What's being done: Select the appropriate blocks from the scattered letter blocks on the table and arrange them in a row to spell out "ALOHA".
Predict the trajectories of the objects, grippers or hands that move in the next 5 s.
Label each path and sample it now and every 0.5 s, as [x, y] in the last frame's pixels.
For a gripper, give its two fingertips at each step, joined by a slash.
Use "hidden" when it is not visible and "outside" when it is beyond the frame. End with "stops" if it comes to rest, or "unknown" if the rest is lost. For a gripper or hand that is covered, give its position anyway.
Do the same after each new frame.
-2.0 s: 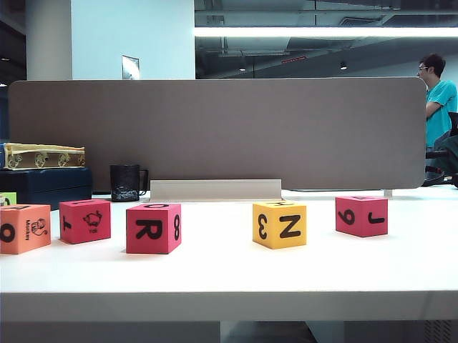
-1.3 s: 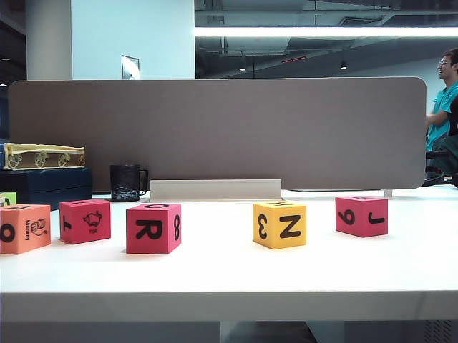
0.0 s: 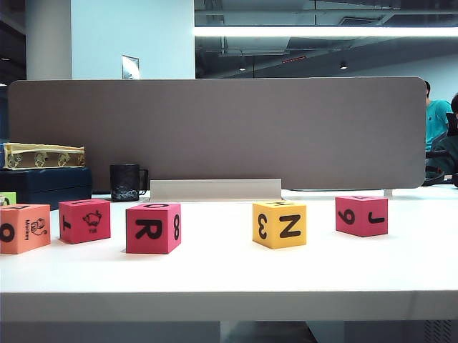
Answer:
pink block with L and T: [84, 222] [84, 222] [84, 222] [84, 222] [84, 222] [84, 222] [84, 222] [84, 222] [85, 222] [95, 223] [101, 225]
robot's left gripper: outside outside outside outside [15, 96]/[18, 95] [79, 129]/[107, 120] [70, 161]/[96, 160] [67, 184]/[98, 189] [72, 209]/[97, 214] [83, 211]/[102, 215] [86, 217]/[108, 218]
robot's right gripper: outside outside outside outside outside [299, 3]/[299, 3] [315, 11]/[315, 11] [320, 14]/[320, 14] [328, 17]/[328, 17] stops

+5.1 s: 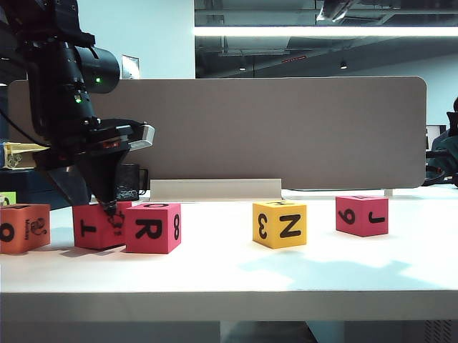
pink block with L and T: [102, 225] [118, 224] [126, 225] [129, 226] [129, 226] [130, 226] [133, 226] stops
pink block with O, R and 8: [153, 228] [163, 229] [167, 230] [168, 231] stops
robot's left gripper: [90, 218]/[113, 216] [103, 220]/[128, 212] [104, 202]/[138, 194] [97, 200]/[130, 196] [91, 189]/[119, 194] [78, 202]/[106, 207] [76, 210]/[105, 212] [91, 153]/[95, 152] [142, 185]/[144, 184] [164, 213]/[166, 213] [166, 241]/[168, 241]
robot's right gripper: [328, 17]/[328, 17] [328, 17]/[328, 17] [328, 17]/[328, 17] [328, 17]/[328, 17] [328, 17]/[328, 17] [328, 17]/[328, 17] [328, 17]/[328, 17] [326, 16]/[326, 16] [337, 26]/[337, 26] stops

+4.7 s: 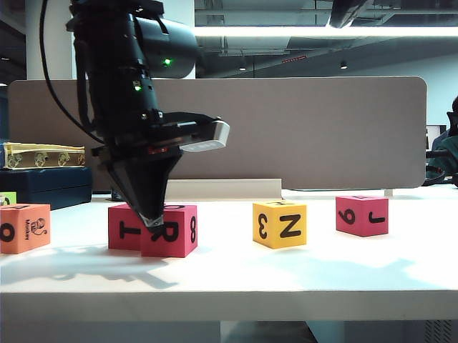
yellow block with H, 3 and N: [279, 224] [279, 224] [279, 224] [279, 224] [279, 224] [279, 224] [279, 224] [268, 222] stops
robot's left gripper: [155, 233]/[157, 233] [165, 247]/[168, 248] [169, 239]/[171, 241] [193, 177]/[195, 177] [155, 29]/[158, 28] outside outside outside outside stops
robot's right gripper: [336, 26]/[336, 26] [336, 26]/[336, 26] [336, 26]/[336, 26] [332, 49]/[333, 49] [321, 163]/[321, 163] [305, 197]/[305, 197] [310, 223]/[310, 223] [296, 204]/[296, 204] [276, 196]/[314, 200] [239, 189]/[281, 201] [233, 183]/[288, 201]

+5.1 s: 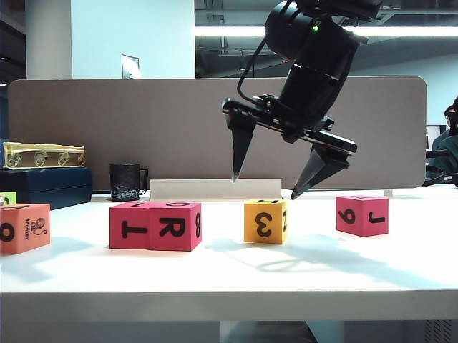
yellow block with H, 3 and N: [266, 222] [266, 222] [258, 222] [244, 223] [226, 225] [221, 226] stops
robot's right gripper: [234, 182]/[291, 199] [234, 204]/[292, 222] [238, 201]/[282, 216] [230, 203]/[267, 216] [206, 205]/[245, 218] [193, 200]/[242, 219] [192, 196]/[240, 216] [201, 178]/[247, 197] [289, 182]/[335, 190] [327, 189]/[377, 185] [351, 192]/[403, 184]

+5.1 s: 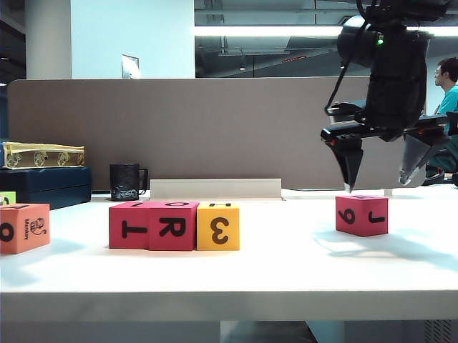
yellow block with H, 3 and N: [218, 227] [218, 227] [218, 227] [218, 227] [218, 227] [210, 227] stops
pink block with A, J and 9: [362, 216] [362, 216] [356, 216] [325, 220] [271, 223] [264, 227] [264, 227] [264, 227] [262, 227] [254, 227] [250, 227]
robot's left gripper: outside outside outside outside outside outside outside outside outside outside [62, 40]/[65, 40]
robot's right gripper: [349, 192]/[401, 184] [343, 216]/[389, 212] [343, 216]/[376, 214] [313, 218]/[342, 218] [257, 219]/[288, 222] [242, 217]/[291, 222] [253, 166]/[291, 170] [297, 193]/[299, 193] [288, 215]/[289, 215] [288, 214]/[288, 214] [283, 136]/[283, 136]

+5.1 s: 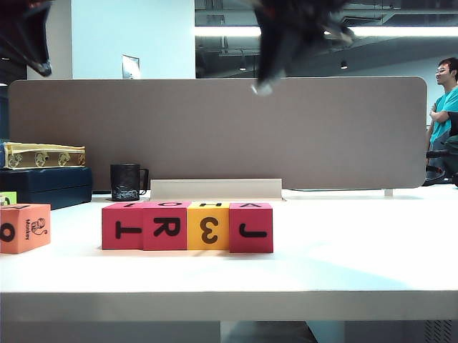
orange block with monkey picture: [19, 229] [19, 229] [19, 229] [20, 229] [21, 229] [21, 229] [22, 229] [39, 228] [69, 226] [81, 222] [86, 219]
robot's left gripper: [46, 76]/[49, 76] [48, 145]/[51, 145] outside/[30, 187] outside/[38, 206] [1, 207]/[37, 204] outside/[42, 204] [1, 218]/[41, 214] [12, 218]/[47, 216] [54, 217]/[87, 212] [65, 212]/[98, 207] [68, 211]/[102, 206]
robot's right gripper: [256, 85]/[256, 85] [210, 48]/[210, 48] [200, 19]/[201, 20] [198, 16]/[198, 16] stops

